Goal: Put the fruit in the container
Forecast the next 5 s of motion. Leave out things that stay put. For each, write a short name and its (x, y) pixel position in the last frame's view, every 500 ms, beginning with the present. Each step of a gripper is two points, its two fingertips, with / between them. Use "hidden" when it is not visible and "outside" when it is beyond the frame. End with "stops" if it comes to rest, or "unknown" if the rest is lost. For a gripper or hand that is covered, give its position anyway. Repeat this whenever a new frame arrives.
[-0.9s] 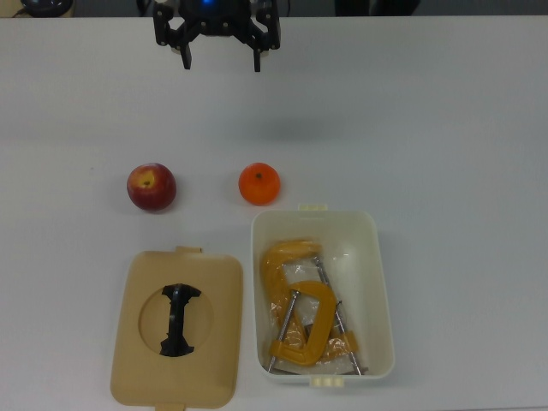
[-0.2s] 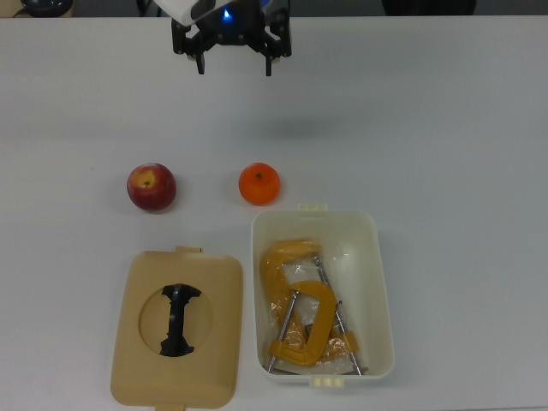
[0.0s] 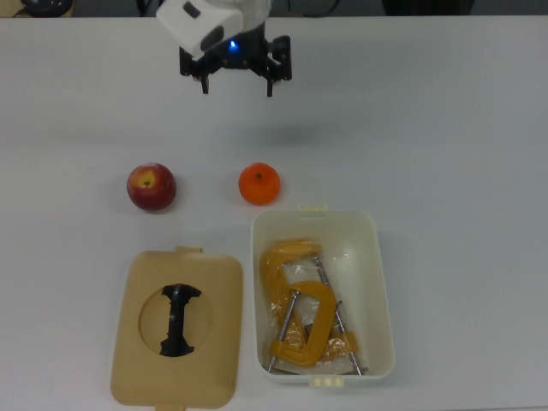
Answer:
orange: (259, 184) (259, 184) (259, 186) (261, 187) (263, 189) (258, 189) (255, 188) (260, 179) (267, 176) (281, 219) (284, 252)
gripper: (208, 87)/(267, 90) (220, 144)/(269, 149) (216, 155)/(264, 161) (243, 165)/(291, 169) (243, 187)/(290, 190) (232, 190)/(279, 194) (235, 192)/(275, 195) (246, 162)/(292, 165) (243, 151)/(297, 155) (258, 219)/(306, 229) (250, 213)/(308, 226)

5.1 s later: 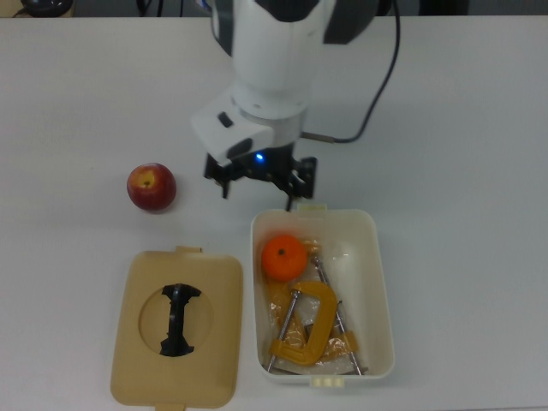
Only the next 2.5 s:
red apple: (152, 187) (152, 187) (152, 187) (153, 188) (155, 189) (166, 182)
gripper: (233, 199)/(290, 211) (129, 154)/(187, 162) (104, 170)/(156, 177) (107, 174)/(159, 183) (103, 166)/(157, 175) (135, 179)/(186, 185)

